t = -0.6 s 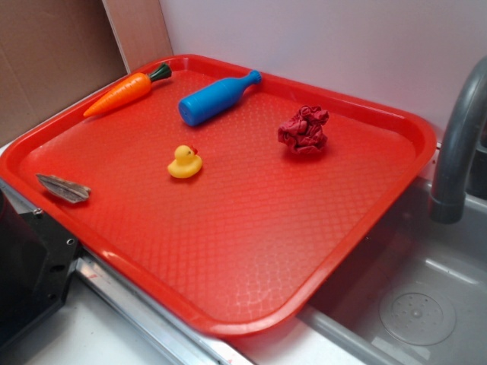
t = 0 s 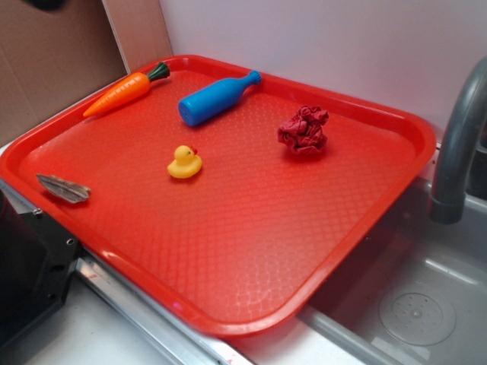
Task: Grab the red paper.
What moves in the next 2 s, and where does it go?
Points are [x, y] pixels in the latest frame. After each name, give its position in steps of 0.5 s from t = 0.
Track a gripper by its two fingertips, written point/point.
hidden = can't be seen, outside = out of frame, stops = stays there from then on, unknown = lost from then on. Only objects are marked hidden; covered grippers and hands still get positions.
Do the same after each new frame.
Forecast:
crumpled red paper: [304, 131] [294, 127] [248, 105] [202, 84] [155, 63]
black robot gripper: outside [182, 65]/[220, 90] [167, 61]/[205, 85] [152, 58]/[190, 80] [138, 55]/[175, 75]

